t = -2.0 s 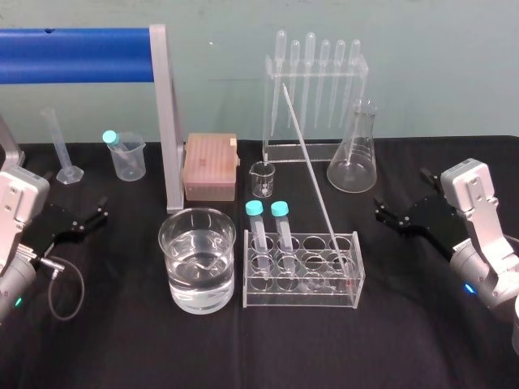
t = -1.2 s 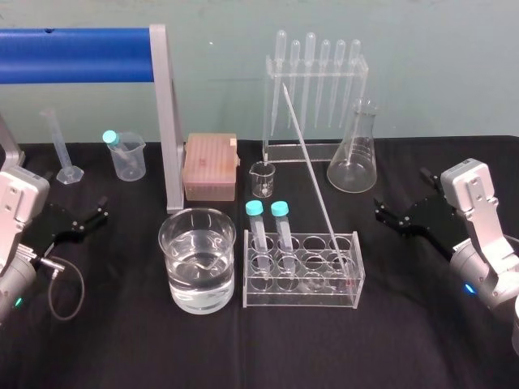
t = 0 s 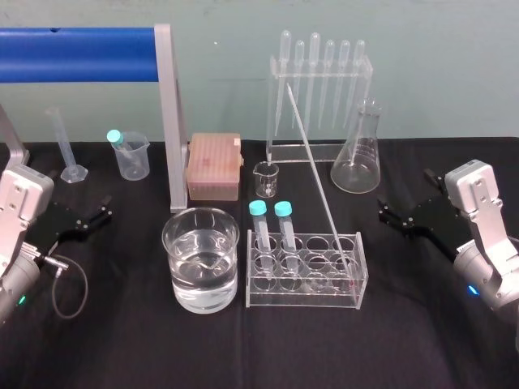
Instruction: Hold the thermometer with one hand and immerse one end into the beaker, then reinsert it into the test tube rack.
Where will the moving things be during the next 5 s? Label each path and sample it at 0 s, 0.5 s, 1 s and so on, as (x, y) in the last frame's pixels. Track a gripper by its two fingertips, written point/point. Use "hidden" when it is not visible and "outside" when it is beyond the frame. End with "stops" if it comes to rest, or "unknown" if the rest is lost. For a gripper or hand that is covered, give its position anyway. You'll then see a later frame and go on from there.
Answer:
right gripper: (380, 199)/(427, 171) (391, 178)/(440, 153) (403, 157)/(454, 136) (383, 141)/(432, 119) (344, 128)/(388, 104) (309, 122)/(350, 98) (289, 121)/(328, 98) (279, 125)/(317, 104) (274, 129)/(311, 110) (271, 132)/(307, 114) (270, 135)/(304, 117)

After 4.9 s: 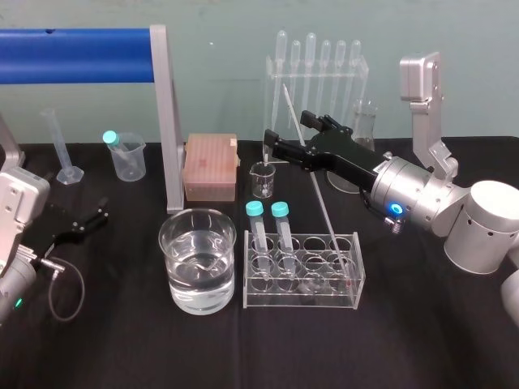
glass thermometer: (318, 186) (318, 186) (318, 186) (321, 185) (322, 183) (324, 165) (326, 120) (304, 78) (251, 80) (204, 92) (173, 119)
right gripper: (269, 135)/(304, 117) (271, 134)/(302, 117) (280, 129)/(295, 121) (290, 126)/(296, 122) (291, 125)/(297, 121) (297, 106)/(302, 101) (303, 58)/(309, 53) (283, 10)/(289, 3) (222, 8)/(227, 2) (169, 19)/(174, 12) (137, 56)/(142, 48)

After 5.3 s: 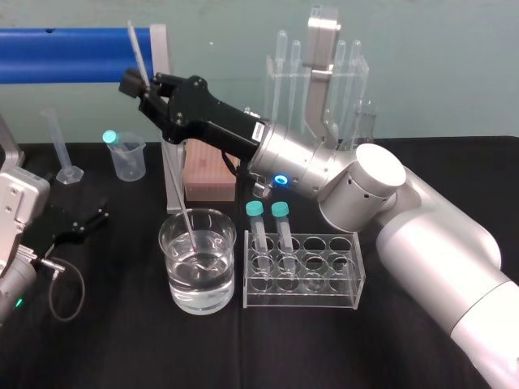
glass thermometer: (162, 137) (170, 163) (176, 186) stops
right gripper: (124, 83)/(129, 75) (131, 111)/(135, 104) (134, 135)/(138, 128) stops

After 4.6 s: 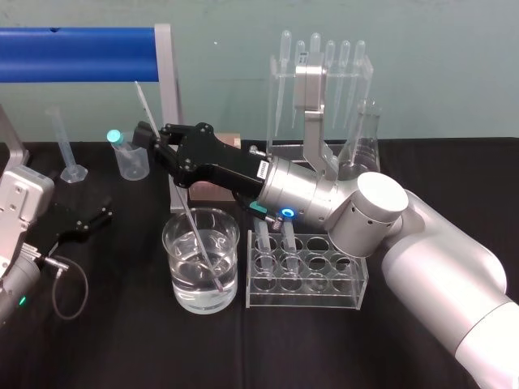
glass thermometer: (178, 186) (176, 186) (174, 186) (174, 185) (174, 185) (174, 186) (174, 186) (174, 186) (175, 172) (178, 134) (181, 97)
right gripper: (137, 135)/(141, 127) (135, 135)/(139, 127) (132, 135)/(136, 127) (132, 133)/(136, 126) (132, 133)/(136, 126) (132, 135)/(136, 128) (132, 135)/(136, 128) (132, 135)/(136, 128) (135, 119)/(139, 111) (142, 77)/(147, 69) (149, 36)/(155, 28)

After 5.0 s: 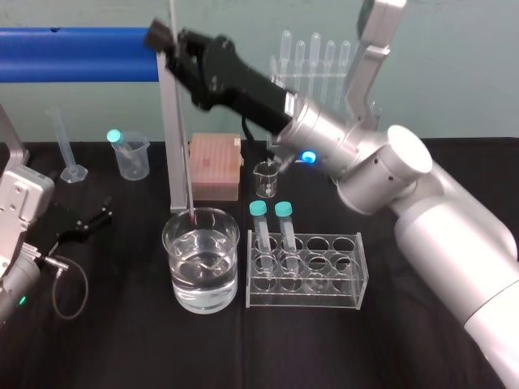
glass thermometer: (181, 97) (266, 57) (321, 45) (330, 75) (339, 106) (340, 126) (337, 140) (324, 156) (321, 169) (322, 176) (323, 180)
right gripper: (149, 36)/(155, 28) (251, 13)/(257, 10) (314, 8)/(320, 7) (318, 30)/(324, 26) (322, 51)/(328, 44) (319, 66)/(326, 59) (315, 82)/(320, 75) (300, 100)/(306, 94) (294, 114)/(300, 108) (295, 122)/(301, 116) (296, 127)/(302, 121)

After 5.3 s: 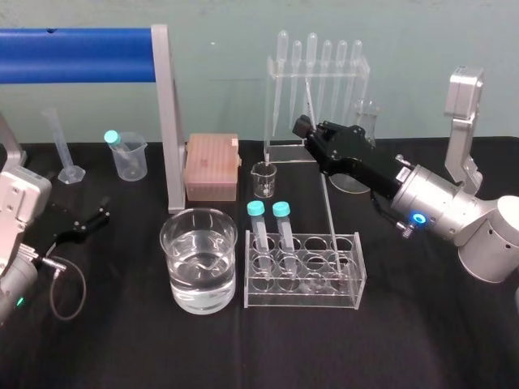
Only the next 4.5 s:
right gripper: (297, 127)/(302, 121) (291, 128)/(307, 115) (286, 133)/(312, 112) (292, 126)/(322, 102) (328, 98)/(371, 76) (367, 131)/(416, 117) (359, 160)/(407, 145) (358, 165)/(405, 150) stops

